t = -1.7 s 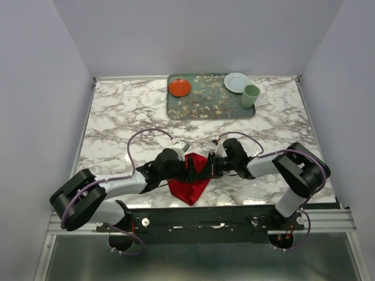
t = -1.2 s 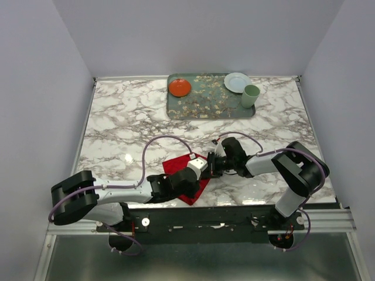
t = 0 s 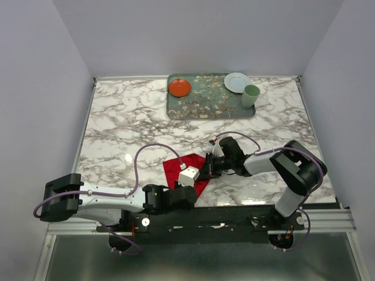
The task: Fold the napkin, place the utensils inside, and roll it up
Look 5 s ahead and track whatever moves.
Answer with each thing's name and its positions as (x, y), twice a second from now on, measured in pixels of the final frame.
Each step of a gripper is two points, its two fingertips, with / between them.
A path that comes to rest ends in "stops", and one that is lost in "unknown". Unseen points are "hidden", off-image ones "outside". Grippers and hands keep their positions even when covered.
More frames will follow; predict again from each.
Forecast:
robot's left gripper: (193, 198)/(193, 198) (187, 196)/(187, 196) (198, 186)/(207, 193) (196, 185)/(204, 192) (200, 185)/(206, 190) (196, 184)/(204, 189) (198, 184)/(203, 187) (203, 184)/(203, 184) stops
robot's right gripper: (197, 177)/(197, 177) (197, 177)/(197, 177) (196, 177)/(197, 177) (196, 178)/(197, 178) (196, 178)/(197, 178) (196, 178)/(197, 178) (196, 178)/(197, 178) (198, 176)/(199, 177) (206, 155)/(216, 159) (214, 169)/(225, 174) (207, 177)/(217, 183)

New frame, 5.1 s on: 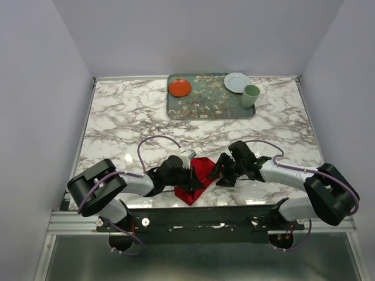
red cloth napkin: (194, 177) (195, 178) (195, 179) (195, 179) (195, 179) (195, 179) (195, 178) (193, 177) (190, 179) (189, 181) (188, 182)
robot's left gripper: (203, 186)/(203, 186) (205, 187)/(205, 187) (206, 187)/(206, 187) (205, 178)/(214, 184) (201, 185)/(210, 193) (200, 183)/(208, 191) (201, 184)/(203, 186) (201, 183)/(201, 183) (199, 183)/(199, 183) stops
robot's right gripper: (207, 176)/(216, 183) (207, 180)/(213, 185) (210, 183)/(210, 183) (209, 182)/(209, 182) (208, 182)/(208, 182) (208, 182)/(208, 182) (208, 182)/(208, 182) (205, 175)/(215, 181) (202, 168)/(216, 172) (199, 174)/(211, 179) (197, 179)/(207, 184)

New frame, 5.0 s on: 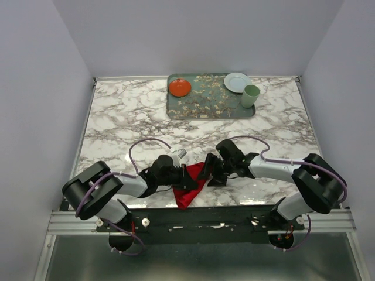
robot's left gripper: (198, 185)/(198, 185) (197, 185)/(197, 185) (198, 185)/(198, 185) (188, 175)/(197, 178) (194, 181)/(205, 189) (192, 185)/(202, 193) (194, 187)/(197, 189) (196, 181)/(197, 182) (196, 179)/(197, 179) (192, 179)/(193, 179) (193, 179)/(193, 179)
robot's right gripper: (197, 179)/(208, 185) (195, 179)/(204, 184) (196, 179)/(201, 182) (197, 180)/(199, 181) (199, 181)/(200, 182) (199, 181)/(200, 182) (199, 181)/(200, 182) (201, 171)/(209, 178) (199, 166)/(211, 172) (192, 171)/(204, 176) (187, 172)/(197, 177)

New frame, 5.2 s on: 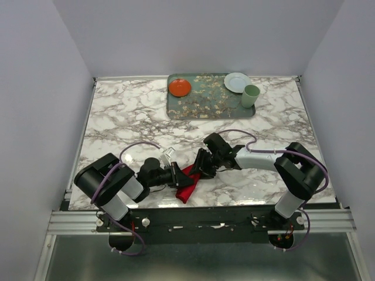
robot's left gripper: (193, 180)/(194, 180) (188, 176)/(192, 177) (191, 174)/(203, 180) (191, 180)/(202, 188) (188, 182)/(194, 186) (187, 182)/(188, 182) (188, 177)/(189, 178) (190, 179)/(191, 179) (193, 180)/(194, 180) (187, 172)/(195, 175) (195, 175)/(205, 181)
robot's right gripper: (189, 174)/(196, 178) (190, 175)/(193, 177) (191, 177)/(194, 178) (191, 178)/(194, 179) (191, 178)/(194, 179) (190, 172)/(200, 179) (193, 168)/(205, 174) (190, 170)/(200, 175) (189, 170)/(194, 173) (192, 173)/(193, 174) (193, 175)/(195, 175)

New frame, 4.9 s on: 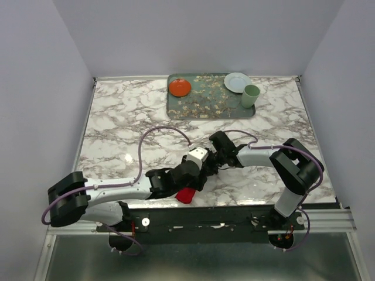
red cloth napkin: (190, 179) (192, 179) (193, 178) (188, 176) (187, 173) stops
robot's left gripper: (195, 172)/(206, 178) (192, 178)/(201, 185) (192, 181)/(194, 183) (188, 179)/(189, 179) (189, 175)/(189, 175) (191, 173)/(191, 173) (187, 172)/(190, 171) (180, 168)/(189, 167) (177, 158)/(181, 158) (183, 172)/(184, 172) (180, 175)/(180, 175)
robot's right gripper: (193, 174)/(195, 175) (193, 175)/(195, 176) (193, 175)/(195, 176) (190, 169)/(199, 175) (197, 162)/(209, 168) (193, 163)/(203, 168) (191, 164)/(201, 170) (191, 164)/(201, 170) (207, 155)/(217, 161) (206, 162)/(216, 167) (205, 165)/(215, 170)

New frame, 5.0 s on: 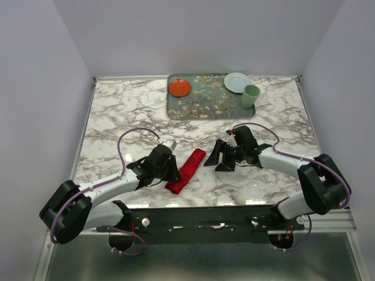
red cloth napkin: (186, 172) (185, 171) (185, 171) (186, 171) (186, 171) (185, 169) (184, 166) (186, 164) (188, 164) (193, 164) (194, 164)
robot's left gripper: (180, 175)/(180, 175) (175, 173)/(175, 173) (178, 165)/(194, 172) (179, 170)/(192, 179) (180, 171)/(192, 180) (182, 169)/(189, 174) (181, 167)/(187, 169) (186, 165)/(191, 165) (187, 162)/(191, 162) (187, 164)/(197, 164) (184, 164)/(197, 165)

